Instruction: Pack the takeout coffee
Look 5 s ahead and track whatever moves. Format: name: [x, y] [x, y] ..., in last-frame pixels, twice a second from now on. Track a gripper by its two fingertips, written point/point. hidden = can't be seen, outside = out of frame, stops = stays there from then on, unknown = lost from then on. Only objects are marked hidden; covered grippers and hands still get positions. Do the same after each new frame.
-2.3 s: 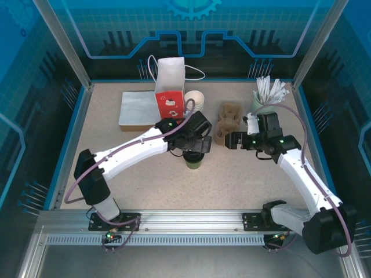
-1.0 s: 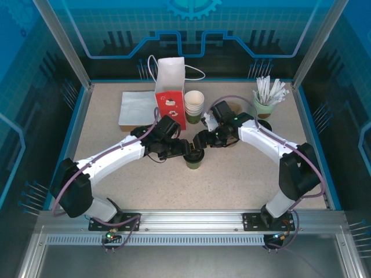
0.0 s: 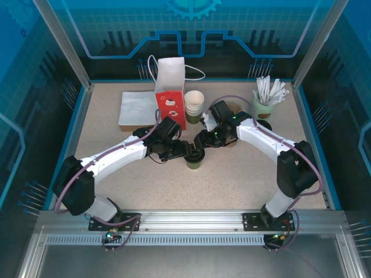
green coffee cup with black lid: [194, 158] [194, 158] [194, 157] [194, 157] [191, 156] [186, 154] stops
robot's left gripper: [174, 157]/[187, 153] [174, 157]/[188, 153] [173, 156]/[188, 152] [164, 142]/[181, 135] [161, 145]/[177, 138] [157, 149]/[173, 141] [165, 149]/[178, 140] [168, 151]/[180, 143] [171, 153]/[182, 146] stops
robot's right gripper: [196, 147]/[203, 147] [196, 148]/[203, 148] [195, 147]/[204, 146] [196, 150]/[209, 150] [189, 155]/[202, 155] [182, 146]/[195, 146] [191, 149]/[201, 149] stops

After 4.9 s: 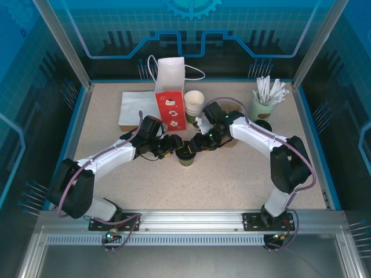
robot's left gripper: [172, 152]/[182, 147] [168, 152]/[181, 145] [166, 149]/[179, 142] [168, 155]/[179, 148] [170, 155]/[179, 149] [171, 155]/[179, 149] [166, 150]/[178, 142] [151, 148]/[165, 139] [148, 153]/[162, 143] stops
robot's right gripper: [192, 152]/[199, 151] [191, 148]/[201, 147] [192, 145]/[202, 143] [193, 147]/[201, 146] [193, 148]/[200, 146] [193, 148]/[200, 147] [193, 145]/[207, 141] [187, 152]/[205, 142] [181, 155]/[197, 143] stops

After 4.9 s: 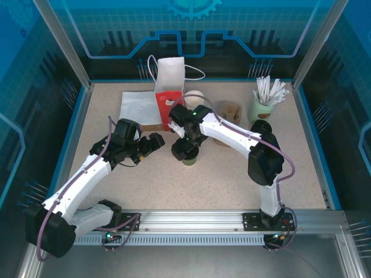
green coffee cup with black lid: [188, 153] [191, 148] [192, 148] [193, 149] [192, 149] [192, 150] [194, 151] [198, 152] [202, 153] [215, 152] [234, 148]
robot's right gripper: [181, 156]/[196, 143] [181, 157]/[196, 143] [184, 153]/[199, 146] [185, 151]/[202, 145] [185, 150]/[202, 142] [184, 152]/[201, 143] [184, 154]/[200, 145] [185, 155]/[200, 146] [188, 157]/[202, 148] [220, 156]/[236, 152] [249, 146]/[265, 149]

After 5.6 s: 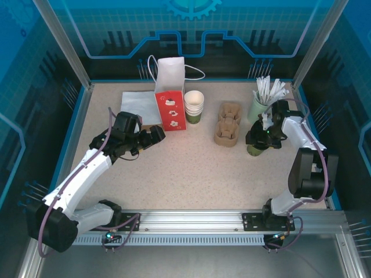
red paper bag: [170, 96] [170, 96] [170, 96] [170, 96] [170, 96] [170, 96] [170, 96] [170, 96] [170, 95] [169, 92] [165, 84]
robot's left gripper: [145, 145]/[162, 136] [145, 143]/[162, 134] [145, 143]/[162, 134] [141, 141]/[159, 131] [138, 135]/[156, 126] [138, 116]/[155, 105] [141, 98]/[158, 88] [148, 88]/[161, 82] [153, 85]/[156, 84] [153, 80]/[153, 80] [148, 74]/[148, 74]
robot's right gripper: [248, 144]/[265, 146] [247, 145]/[266, 148] [249, 142]/[268, 145] [260, 131]/[282, 134] [265, 125]/[288, 128] [259, 123]/[279, 126] [258, 123]/[278, 126] [257, 123]/[276, 127] stops

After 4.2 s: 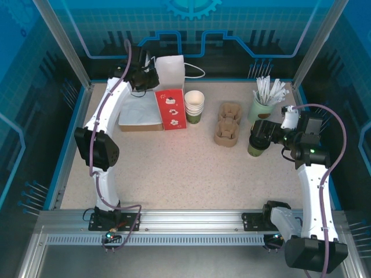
red paper bag: [170, 94] [169, 90] [162, 80] [158, 90] [163, 127] [170, 140] [175, 140] stops
robot's left gripper: [154, 83]/[155, 83] [152, 80]/[152, 80] [144, 69]/[144, 69] [133, 86]/[133, 86] [137, 127]/[137, 127] [153, 134]/[153, 134] [155, 134]/[158, 133] [148, 137]/[164, 130] [143, 135]/[162, 128] [140, 132]/[158, 125] [139, 132]/[157, 125]
robot's right gripper: [256, 124]/[275, 128] [256, 124]/[275, 128] [256, 124]/[274, 128] [254, 126]/[272, 131] [247, 125]/[260, 129] [236, 123]/[247, 125] [233, 126]/[244, 127] [232, 126]/[242, 128] [231, 128]/[241, 129] stops

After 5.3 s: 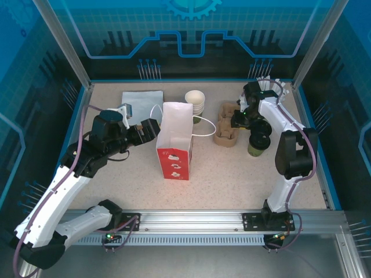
robot's left gripper: [138, 132]/[157, 125] [138, 133]/[157, 126] [135, 132]/[154, 125] [133, 132]/[153, 126] [133, 131]/[153, 125] [133, 130]/[152, 124] [140, 125]/[158, 122] [155, 122]/[173, 126] [165, 118]/[184, 126] [187, 119]/[206, 133] [181, 115]/[202, 129]
robot's right gripper: [233, 128]/[239, 128] [234, 128]/[238, 129] [235, 129]/[237, 129] [235, 129]/[236, 129] [237, 129]/[237, 129] [234, 130]/[235, 130] [229, 130]/[229, 131] [230, 129]/[230, 129] [233, 130]/[233, 131] [236, 130]/[236, 130] [237, 125]/[237, 125]

